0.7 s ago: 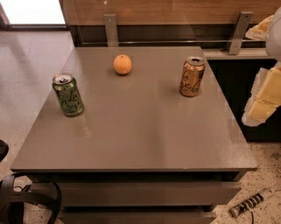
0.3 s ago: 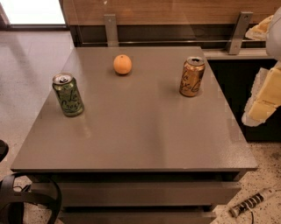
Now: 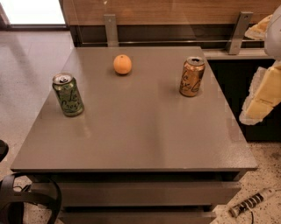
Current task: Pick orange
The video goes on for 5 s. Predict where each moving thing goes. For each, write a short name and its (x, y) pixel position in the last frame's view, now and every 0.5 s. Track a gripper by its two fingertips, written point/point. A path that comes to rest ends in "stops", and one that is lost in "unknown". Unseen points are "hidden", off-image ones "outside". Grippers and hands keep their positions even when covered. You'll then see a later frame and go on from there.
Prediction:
robot gripper: (248, 122)/(243, 116) (188, 103)/(185, 97) (141, 89)/(140, 83) (134, 85)/(134, 79) (128, 80)/(130, 74) (122, 74)/(124, 67) (112, 67)/(115, 60) (106, 69)/(111, 61) (100, 73)/(106, 62) (97, 74)/(106, 62) (99, 74)/(110, 60)

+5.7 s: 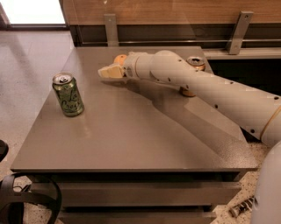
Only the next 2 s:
orange: (122, 64) (117, 65) (114, 64) (113, 63) (112, 61)
robot gripper: (101, 73)/(115, 59) (104, 69)/(114, 59) (105, 67)/(113, 57) (103, 65)/(112, 56) (102, 63)/(111, 54)

